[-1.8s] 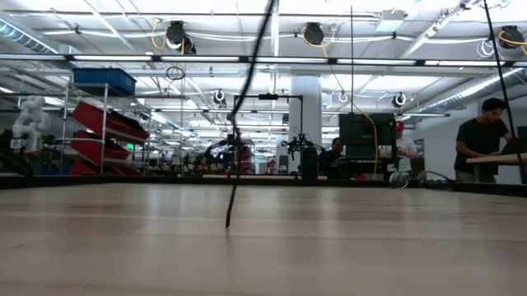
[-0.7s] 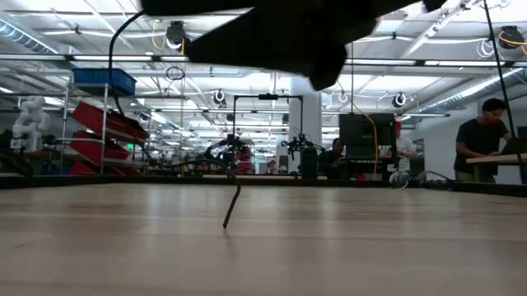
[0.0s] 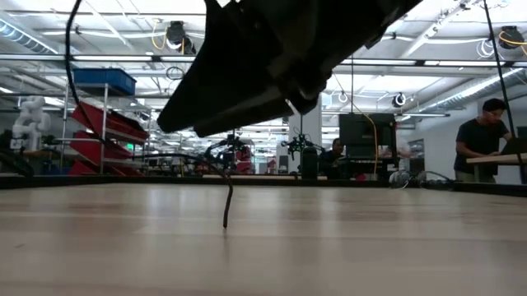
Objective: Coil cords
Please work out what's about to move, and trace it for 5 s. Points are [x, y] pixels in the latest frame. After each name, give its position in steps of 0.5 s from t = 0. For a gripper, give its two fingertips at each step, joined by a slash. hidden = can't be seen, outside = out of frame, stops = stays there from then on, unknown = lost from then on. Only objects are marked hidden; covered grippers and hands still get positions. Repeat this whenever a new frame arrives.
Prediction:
black cord: [115, 145] [125, 146] [120, 146] [116, 146] [109, 148] [121, 137] [291, 33] hidden hidden hidden hidden
black robot gripper: [161, 126]/[197, 132] [165, 199]/[171, 196] [162, 189]/[169, 188] [159, 179]/[166, 180] [159, 177]/[165, 178] [176, 160]/[181, 161] outside outside outside outside outside

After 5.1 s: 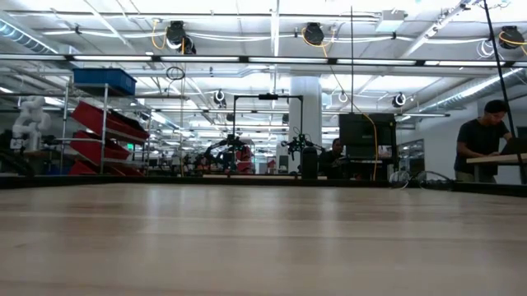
black cord: hidden hidden [130, 144] [178, 130] [163, 140] [179, 133] [175, 133] [212, 141] [311, 100] [330, 77] [348, 54]

